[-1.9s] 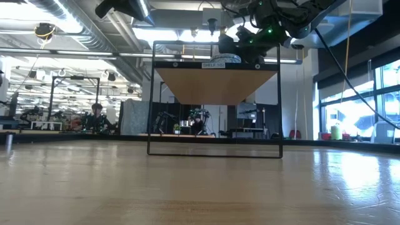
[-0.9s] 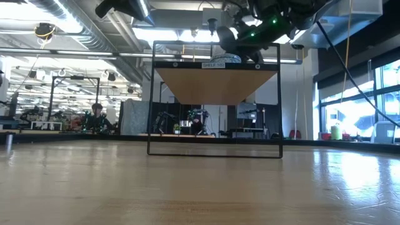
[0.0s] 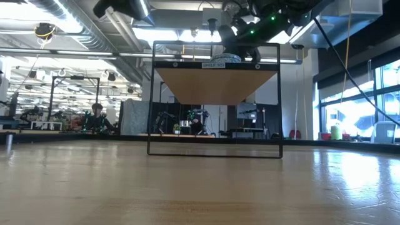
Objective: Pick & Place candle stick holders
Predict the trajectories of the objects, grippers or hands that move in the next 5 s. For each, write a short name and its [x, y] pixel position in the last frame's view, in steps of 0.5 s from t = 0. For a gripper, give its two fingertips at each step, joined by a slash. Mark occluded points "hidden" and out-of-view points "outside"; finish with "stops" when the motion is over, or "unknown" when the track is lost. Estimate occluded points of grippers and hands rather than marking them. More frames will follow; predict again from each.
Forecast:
robot's left gripper: [141, 20]/[141, 20] [141, 20]/[141, 20] [139, 21]/[139, 21] [139, 20]/[139, 20] [139, 20]/[139, 20] [139, 21]/[139, 20] [139, 21]/[139, 20] [140, 20]/[140, 20] [139, 7]/[139, 7] outside outside
robot's right gripper: [218, 62]/[218, 62] [216, 67]/[216, 67] [217, 70]/[217, 70] [220, 71]/[220, 71] [221, 73]/[221, 73] [222, 73]/[222, 73] [222, 74]/[222, 74] [222, 66]/[222, 66] [234, 44]/[234, 44] [257, 6]/[257, 6] outside

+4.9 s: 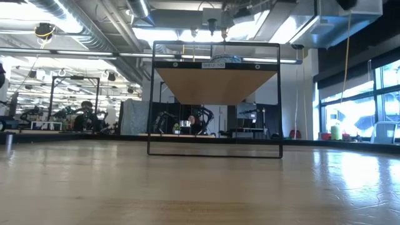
robot's left gripper: outside outside outside outside outside outside outside outside outside outside [133, 27]/[133, 27]
robot's right gripper: outside [339, 24]/[339, 24] [349, 29]/[349, 30] [330, 58]/[330, 58] [318, 68]/[318, 68] [312, 74]/[312, 74] stops

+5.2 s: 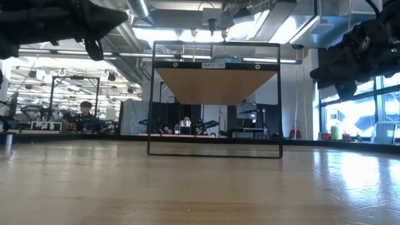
robot's left gripper: [128, 17]/[128, 17] [116, 23]/[116, 23] [103, 37]/[103, 37] [99, 46]/[99, 46] stops

